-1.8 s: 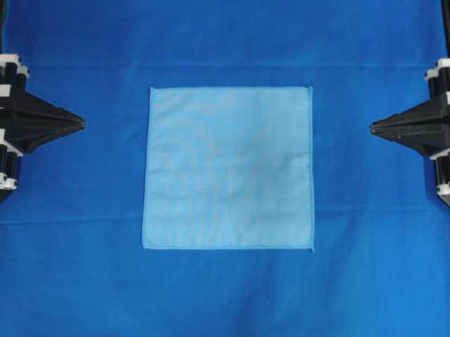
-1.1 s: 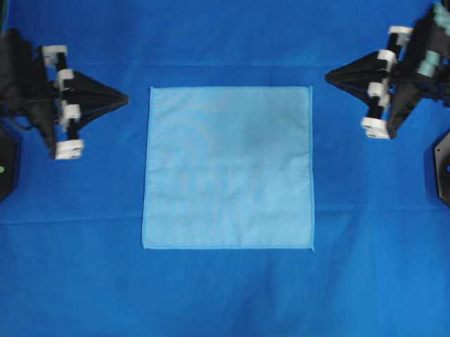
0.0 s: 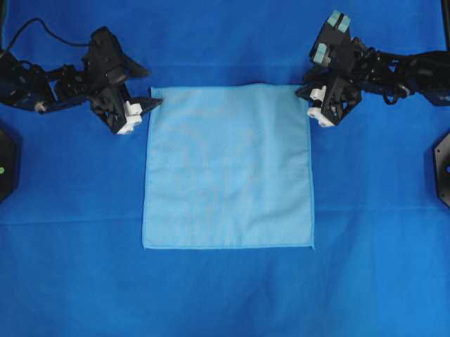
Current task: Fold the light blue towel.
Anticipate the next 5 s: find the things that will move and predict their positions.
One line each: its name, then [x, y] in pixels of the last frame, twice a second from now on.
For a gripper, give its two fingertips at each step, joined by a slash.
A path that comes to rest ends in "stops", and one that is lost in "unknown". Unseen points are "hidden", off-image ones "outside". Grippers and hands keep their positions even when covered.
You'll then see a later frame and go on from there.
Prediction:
light blue towel: [229, 167] [230, 164] [228, 154] [228, 167] [226, 192] [227, 199] [228, 202] [229, 206] [229, 203] [229, 199] [230, 190]
robot's left gripper: [145, 72]/[160, 104] [153, 92]/[155, 97] [150, 77]/[153, 83] [152, 110]/[153, 116] [143, 200]/[143, 206] [155, 234]/[154, 240] [157, 211]/[153, 248] [158, 168]/[156, 209] [155, 149]/[158, 186] [154, 155]/[156, 168] [153, 157]/[153, 162]
robot's right gripper: [297, 97]/[310, 72] [301, 90]/[306, 79] [305, 79]/[311, 68] [301, 104]/[306, 92] [300, 194]/[302, 181] [306, 221]/[308, 208] [304, 230]/[308, 196] [297, 197]/[302, 157] [296, 175]/[307, 140] [297, 163]/[304, 142] [299, 153]/[303, 142]

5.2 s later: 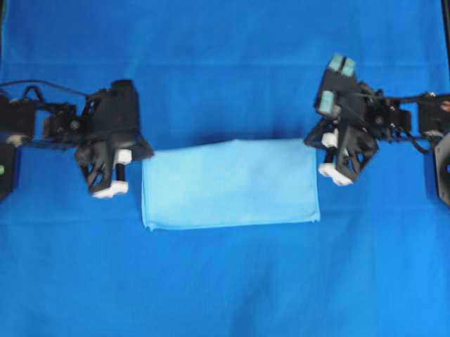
light blue towel: [231, 185] [231, 129] [236, 135] [243, 134] [250, 135] [280, 139] [311, 143] [286, 146] [261, 149] [251, 153] [247, 155]
robot's left gripper: [155, 151]/[156, 157] [145, 132]/[145, 138] [161, 159]/[160, 166] [220, 214]/[218, 221] [253, 222]/[251, 230] [306, 230]/[305, 237] [319, 234]/[318, 241] [251, 229]/[251, 235] [234, 228]/[234, 234] [232, 215]/[225, 256] [197, 198]/[189, 241]
robot's right gripper: [302, 147]/[306, 135] [317, 120]/[321, 106] [317, 94]/[322, 81] [277, 36]/[284, 23] [250, 22]/[256, 8] [299, 34]/[305, 21] [304, 48]/[310, 36] [242, 54]/[247, 41] [236, 56]/[241, 43] [236, 59]/[253, 23] [254, 57]/[271, 19]

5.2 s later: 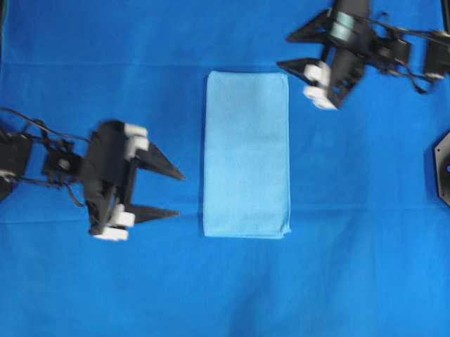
light blue towel: [247, 155] [247, 155] [247, 155] [247, 155] [247, 155] [246, 153] [246, 143] [248, 130] [248, 134] [249, 149] [249, 159]
robot's left gripper: [185, 173]/[178, 216] [146, 118]/[145, 161] [149, 113]/[149, 156] [201, 74]/[210, 109] [211, 61]/[224, 90] [210, 63]/[220, 84] [213, 72]/[216, 77] [212, 47]/[214, 52] [220, 39]/[223, 45] [215, 108]/[215, 115] [208, 180]/[207, 187]
robot's right gripper: [276, 75]/[292, 34] [335, 111]/[345, 69] [328, 113]/[339, 71] [297, 87]/[313, 52] [275, 86]/[291, 54] [267, 88]/[281, 59] [273, 82]/[279, 71] [278, 56]/[284, 45] [284, 51]/[290, 40] [289, 106]/[294, 93] [291, 166]/[295, 152]

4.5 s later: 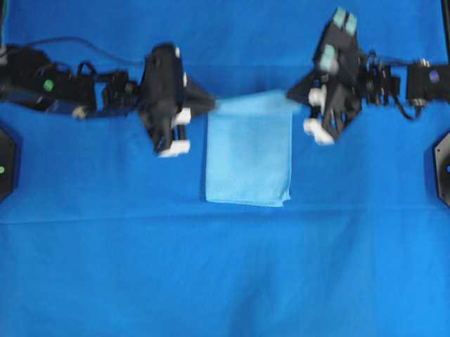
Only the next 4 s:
light blue towel: [249, 150] [249, 159] [250, 164] stops
robot's left gripper: [214, 110]/[215, 117] [208, 181]/[207, 187] [207, 191]/[206, 198] [211, 176]/[206, 212] [200, 166]/[195, 204] [134, 146]/[127, 189] [76, 130]/[71, 172] [73, 126]/[69, 167] [73, 126]/[69, 167]
robot's right gripper: [289, 107]/[294, 95] [291, 166]/[295, 153] [287, 180]/[290, 167] [281, 198]/[289, 160] [283, 200]/[288, 155] [339, 176]/[340, 126] [379, 172]/[378, 124] [375, 169]/[376, 124] [375, 169]/[376, 124]

